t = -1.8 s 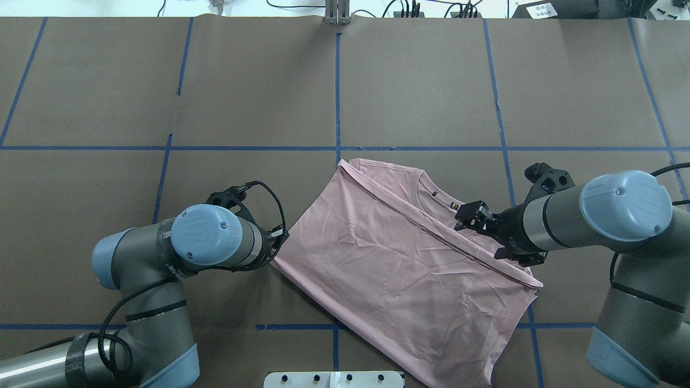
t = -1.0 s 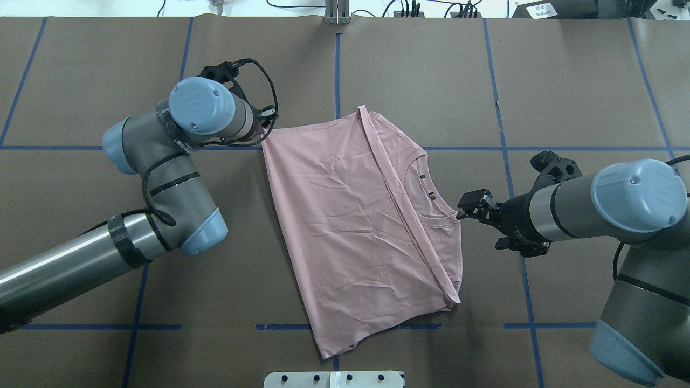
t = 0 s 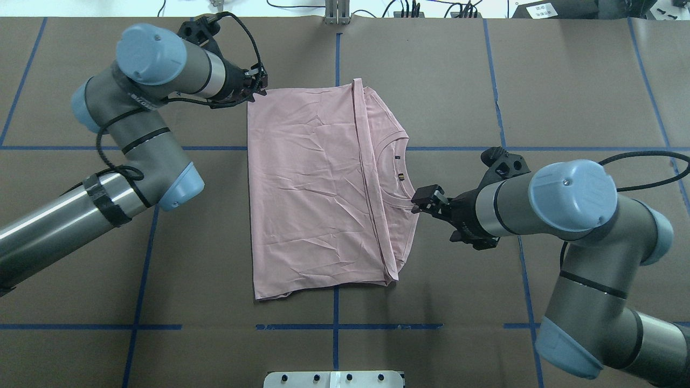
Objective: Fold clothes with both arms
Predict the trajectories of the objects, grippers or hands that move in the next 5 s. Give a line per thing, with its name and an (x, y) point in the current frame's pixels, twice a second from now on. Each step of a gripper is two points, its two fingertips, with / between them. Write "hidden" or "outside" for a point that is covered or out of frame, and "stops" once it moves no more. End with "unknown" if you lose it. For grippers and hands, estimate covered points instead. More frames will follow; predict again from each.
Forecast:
robot's left gripper: (254, 98)/(264, 92) (247, 112)/(259, 104) (249, 115)/(260, 107) (250, 117)/(262, 109) (250, 117)/(262, 109) (251, 118)/(263, 109) (265, 167)/(278, 156) (263, 256)/(279, 244) (250, 283)/(267, 271) (250, 290)/(268, 278) (252, 294)/(268, 283)
robot's right gripper: (414, 210)/(449, 236) (383, 229)/(414, 249) (381, 246)/(407, 261) (383, 248)/(408, 263) (386, 253)/(404, 264) (392, 259)/(393, 260) stops

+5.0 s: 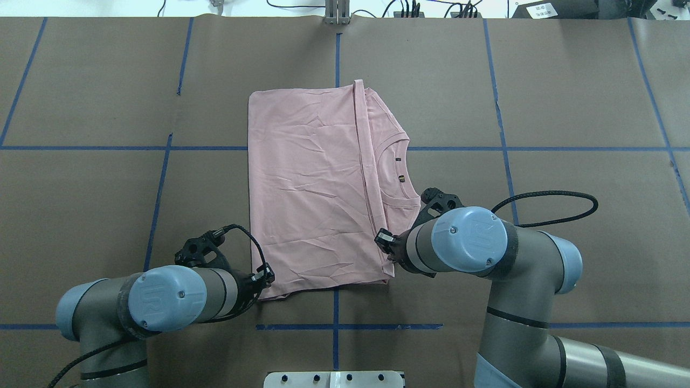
pink shirt: (327, 191) (327, 191) (339, 209) (349, 218) (351, 203) (356, 186) (355, 178) (352, 175) (350, 172) (351, 166) (351, 166)
robot's left gripper: (252, 294)/(268, 283) (259, 291)/(260, 291) (264, 292)/(264, 292) (266, 304)/(266, 304) (274, 250)/(274, 250) (280, 196)/(280, 195) (289, 169)/(290, 169) (284, 157)/(284, 157) (275, 150)/(275, 150) (261, 105)/(272, 97) (237, 93)/(268, 73)
robot's right gripper: (391, 256)/(393, 257) (391, 257)/(393, 257) (401, 271)/(402, 271) (418, 289)/(419, 291) (412, 213)/(414, 215) (410, 161)/(412, 162) (400, 139)/(402, 140) (393, 122)/(394, 124) (389, 116)/(390, 117) (386, 96)/(394, 102) (395, 68)/(426, 88)

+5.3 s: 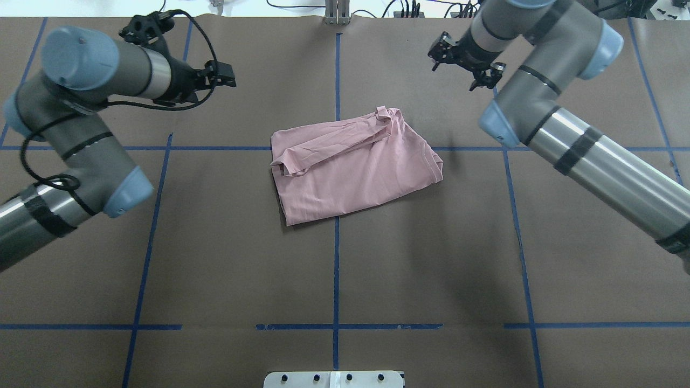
robot's left gripper: (201, 98)/(235, 83) (85, 89)/(124, 91) outside outside outside outside outside outside stops
robot's right gripper: (437, 69)/(471, 87) (561, 71)/(598, 81) (678, 124)/outside outside outside outside outside outside outside stops

